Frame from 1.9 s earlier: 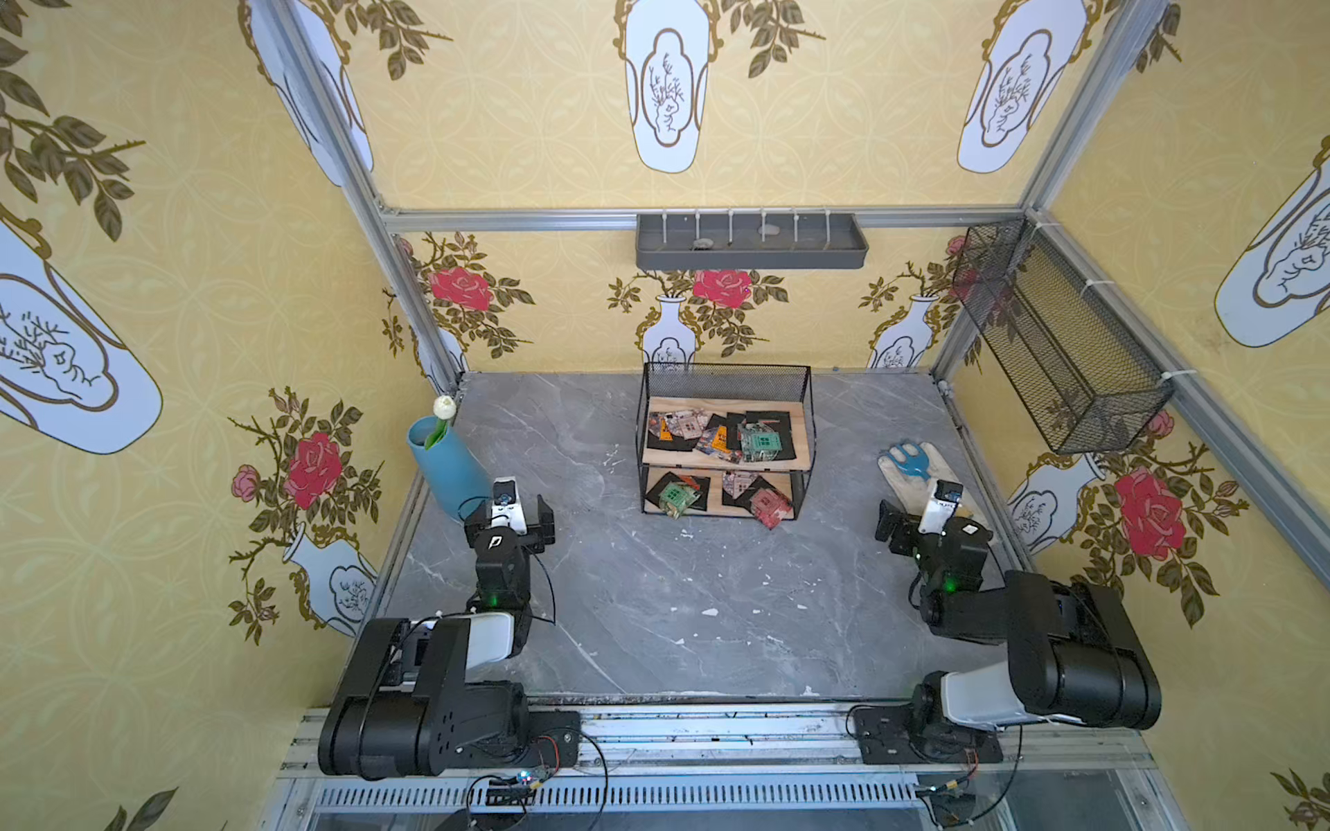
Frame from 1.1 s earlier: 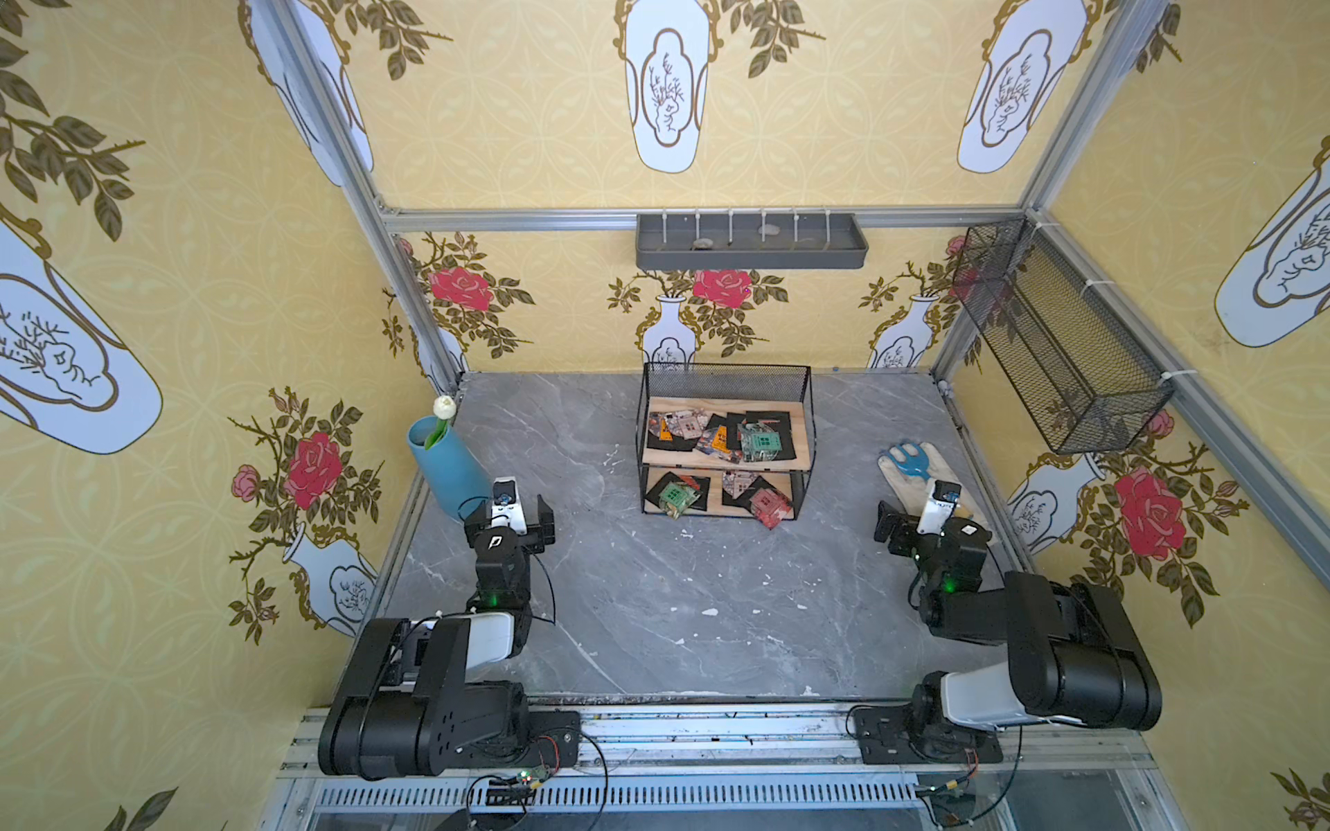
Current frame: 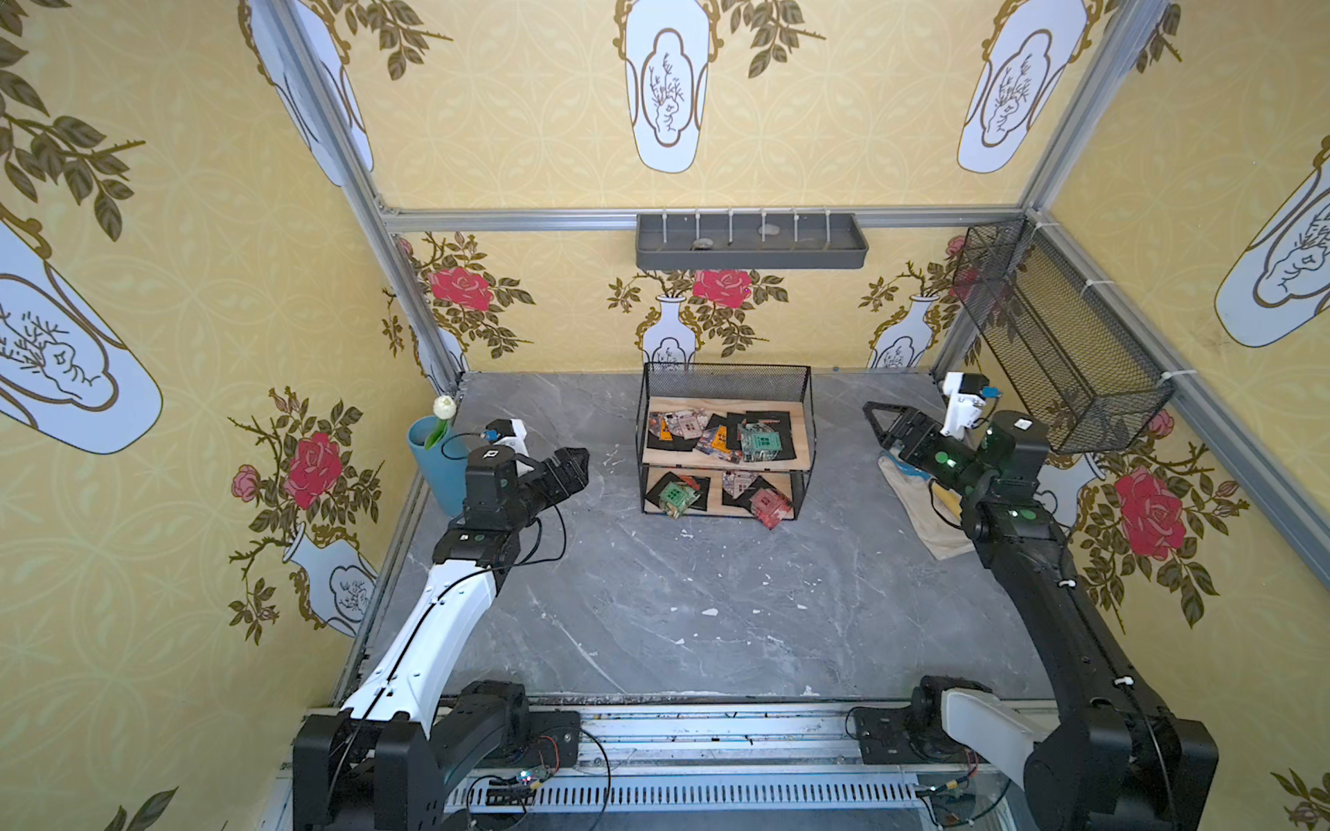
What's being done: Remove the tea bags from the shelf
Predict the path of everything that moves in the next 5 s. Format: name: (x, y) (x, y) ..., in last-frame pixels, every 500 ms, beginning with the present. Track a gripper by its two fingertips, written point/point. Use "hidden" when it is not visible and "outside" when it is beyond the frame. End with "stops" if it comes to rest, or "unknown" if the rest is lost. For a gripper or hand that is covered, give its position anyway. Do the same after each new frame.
robot's left gripper: (546, 472)/(585, 452) (601, 489)/(631, 481) (624, 510)/(656, 505) (625, 512)/(657, 507) (623, 513)/(656, 507) (621, 513)/(654, 507) (620, 515)/(653, 509) (619, 518)/(652, 512) (618, 519)/(651, 512) (628, 527)/(661, 520) (651, 540)/(685, 537)
robot's right gripper: (868, 405)/(895, 420) (768, 408)/(799, 409) (744, 427)/(779, 422) (733, 433)/(768, 425) (735, 438)/(765, 430) (740, 438)/(760, 433) (745, 435)/(752, 434) (747, 432)/(749, 431) (746, 425)/(747, 424) (765, 466)/(767, 466) (828, 529)/(830, 529)

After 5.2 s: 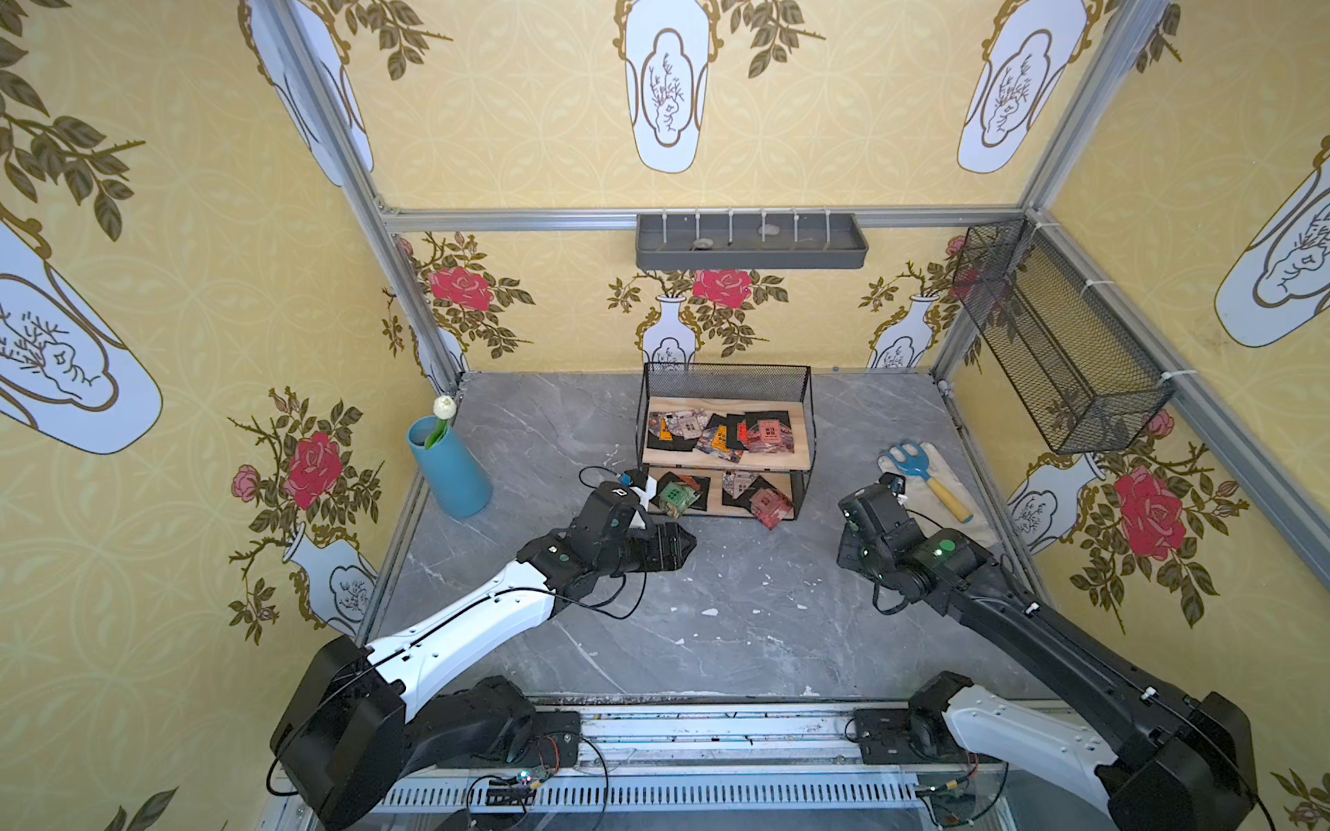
robot's right gripper: (859, 543)/(861, 543) (876, 548)/(878, 549) (873, 550)/(874, 551) (866, 547)/(875, 553) (861, 523)/(879, 534) (849, 486)/(877, 499) (813, 448)/(848, 453) (760, 408)/(803, 409) (743, 405)/(788, 404) (740, 422)/(786, 418) (741, 430)/(785, 427)

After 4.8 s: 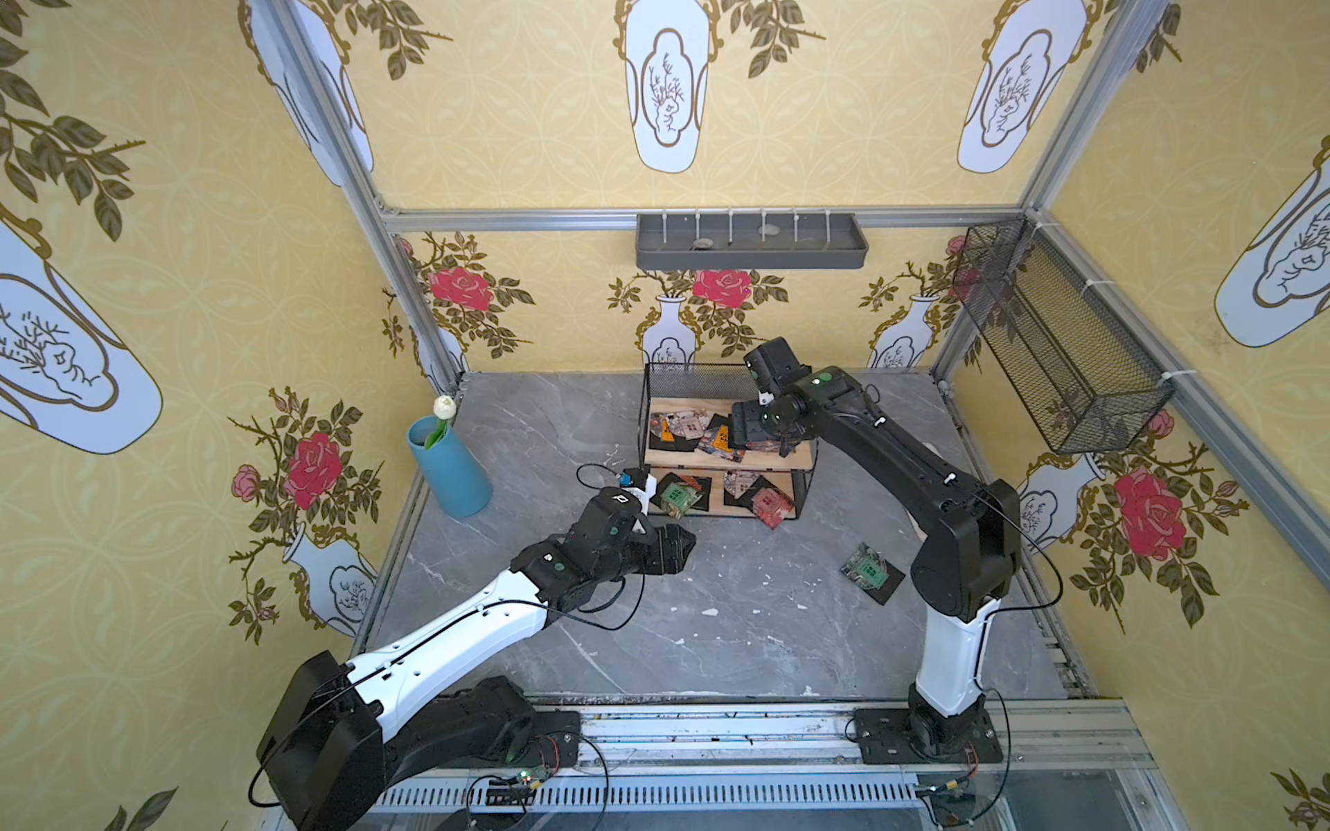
dark red patterned tea bag: (765, 432) (765, 430) (765, 429) (765, 428) hidden hidden hidden hidden hidden (802, 586) (804, 590)
robot's left gripper: (657, 539)/(695, 540) (655, 538)/(693, 539) (656, 538)/(693, 540) (655, 539)/(692, 540) (655, 538)/(692, 540) (654, 537)/(692, 539) (665, 541)/(702, 544) (678, 559)/(715, 564) (677, 566)/(713, 570) stops
robot's right gripper: (742, 427)/(788, 424) (743, 428)/(781, 426) (746, 427)/(777, 425) (756, 427)/(767, 426) (758, 418)/(760, 417) (762, 413)/(764, 412) (769, 449)/(772, 448) (801, 525)/(803, 524) (814, 565)/(816, 564) (808, 577)/(810, 577) (793, 586)/(798, 585)

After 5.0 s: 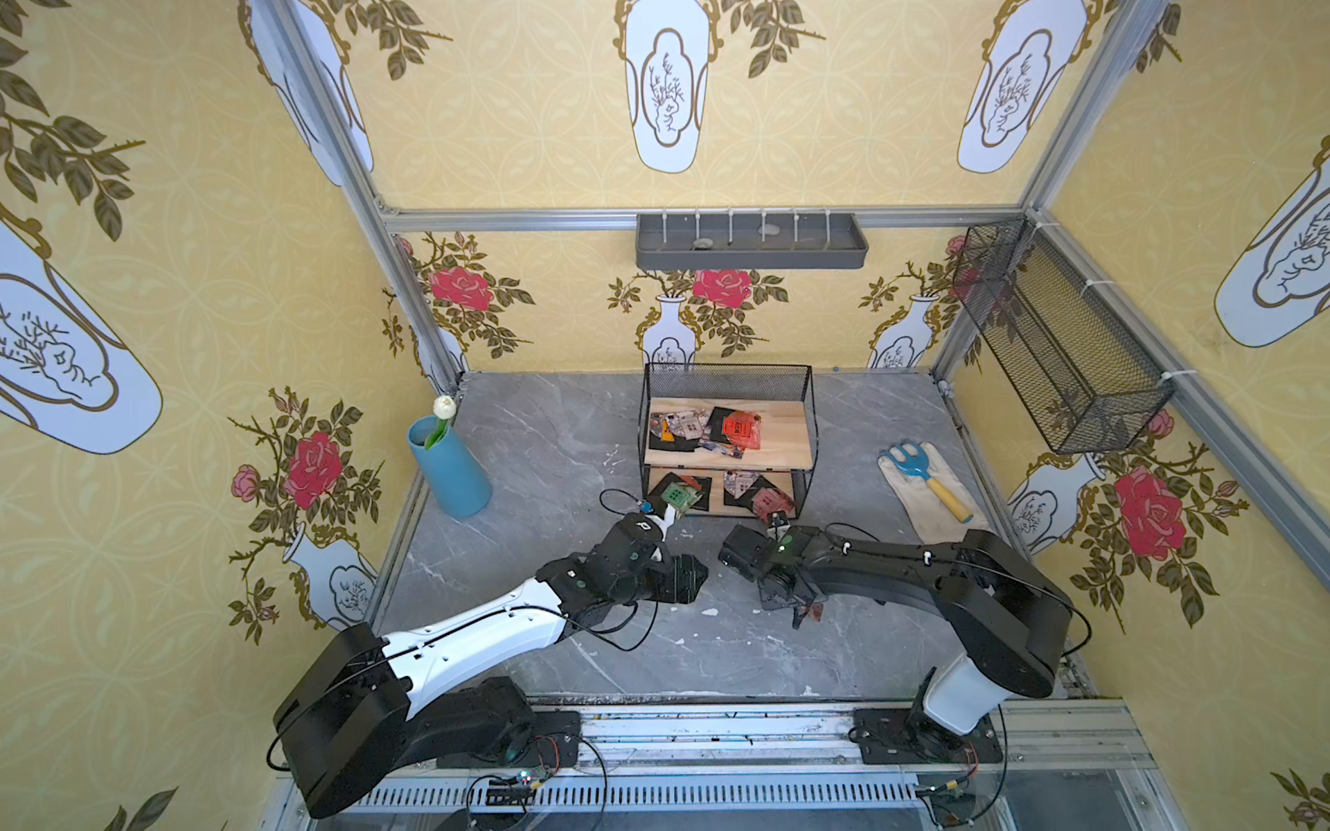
robot's left gripper: (670, 569)/(707, 573) (668, 569)/(706, 573) (666, 565)/(704, 569) (664, 558)/(703, 560) (661, 536)/(700, 535) (652, 526)/(690, 521) (648, 517)/(685, 510) stops
robot's right gripper: (793, 586)/(798, 585) (783, 585)/(802, 582) (779, 570)/(800, 567) (769, 545)/(794, 542) (749, 508)/(780, 504) (735, 474)/(769, 470) (728, 438)/(765, 434) (712, 422)/(750, 417) (703, 421)/(740, 415) stops

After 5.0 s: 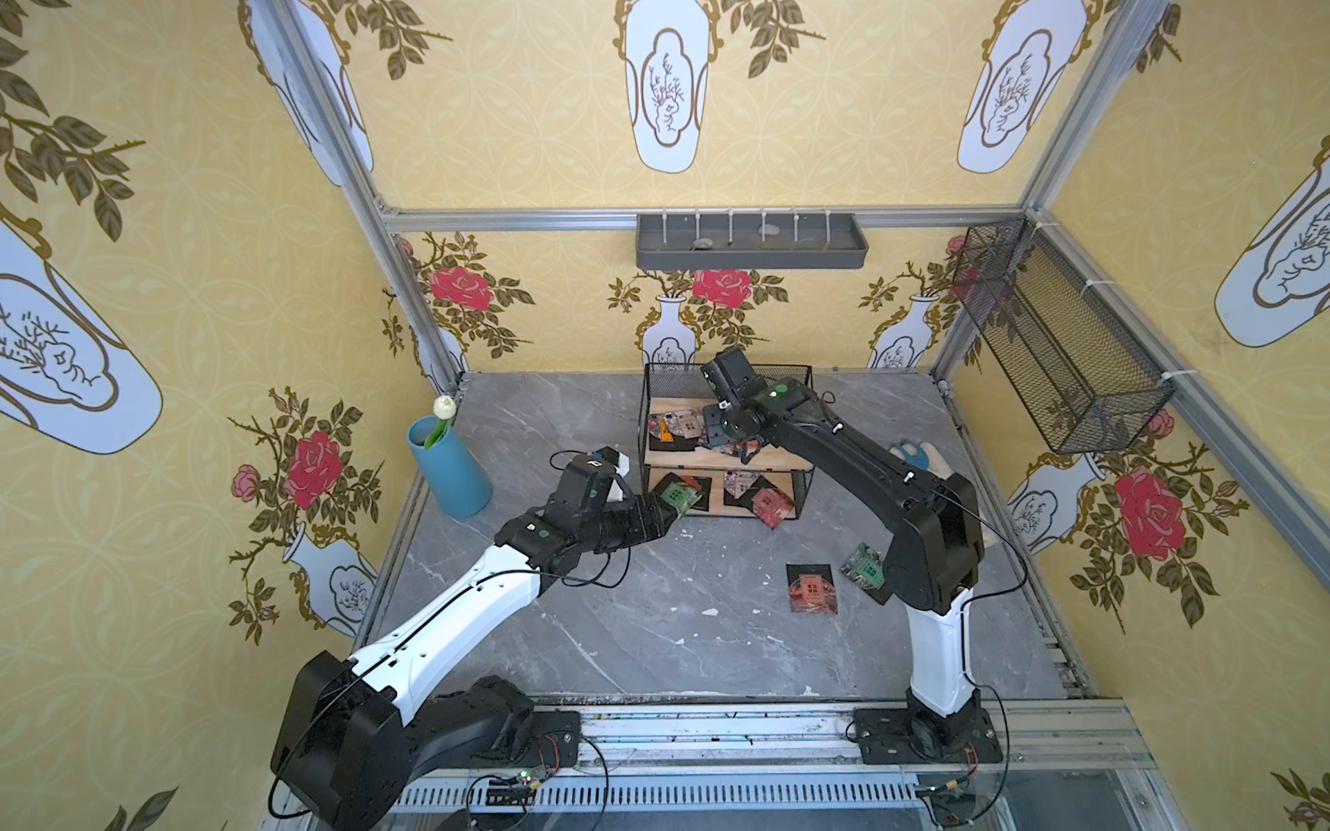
robot's left gripper: (641, 524)/(675, 513) (642, 523)/(676, 512) (643, 524)/(676, 513) (643, 524)/(676, 513) (643, 524)/(676, 513) (645, 523)/(678, 513) (658, 536)/(692, 532) (658, 564)/(692, 562) (653, 578)/(688, 574) stops
robot's right gripper: (712, 427)/(738, 422) (717, 425)/(735, 422) (720, 425)/(727, 424) (725, 425)/(726, 425) (734, 414)/(736, 414) (750, 401)/(752, 401) (760, 438)/(762, 438) (771, 505)/(773, 505) (774, 554)/(775, 553) (755, 576)/(756, 576) (731, 583)/(733, 582)

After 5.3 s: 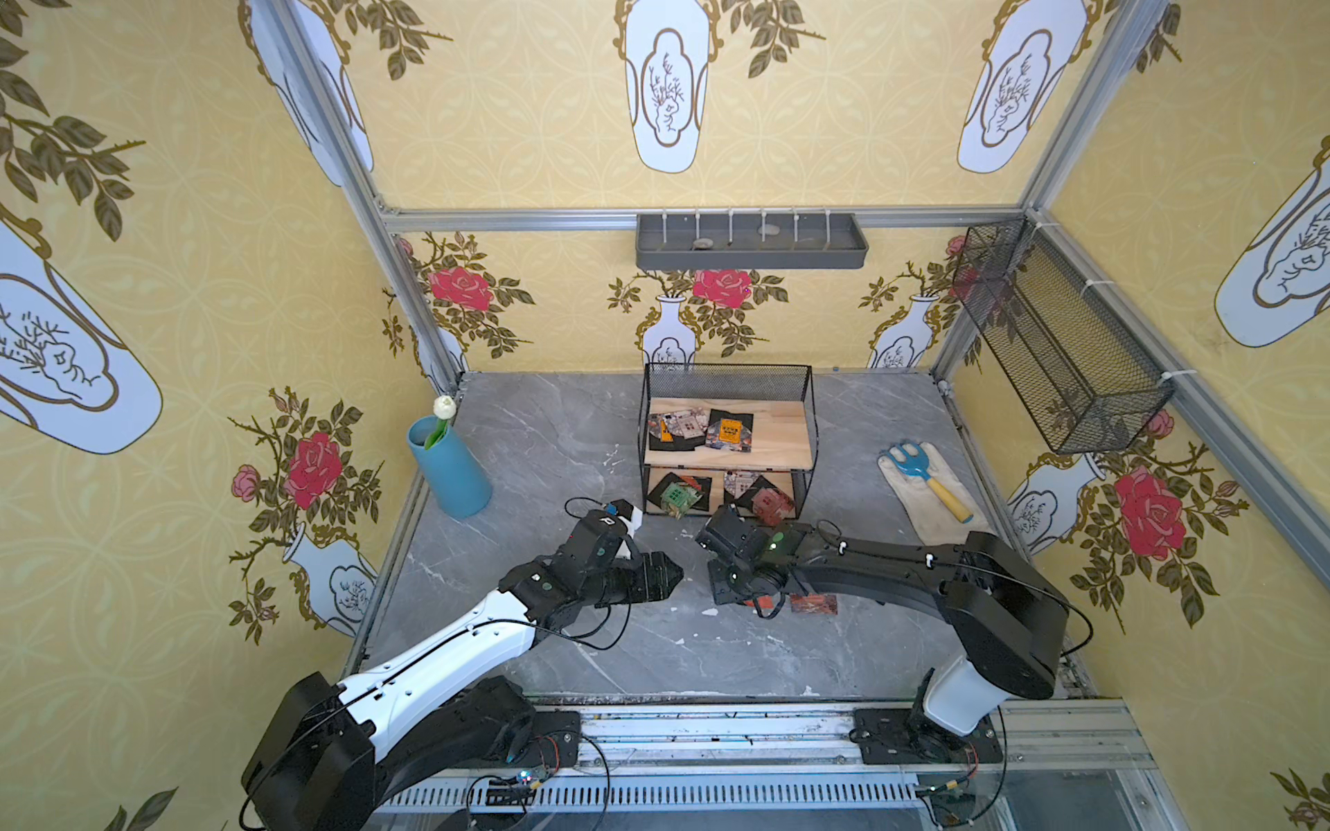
robot's left gripper: (647, 578)/(682, 574) (643, 579)/(679, 575) (643, 579)/(678, 574) (651, 559)/(687, 554) (661, 526)/(696, 520) (657, 521)/(692, 514) (653, 529)/(688, 521) stops
robot's right gripper: (725, 583)/(727, 583) (718, 582)/(729, 580) (716, 575)/(729, 572) (715, 529)/(736, 525) (726, 458)/(756, 453) (719, 445)/(768, 428) (718, 482)/(750, 440) (722, 475)/(744, 428) (711, 475)/(731, 428) (710, 481)/(726, 438) (716, 476)/(727, 450)

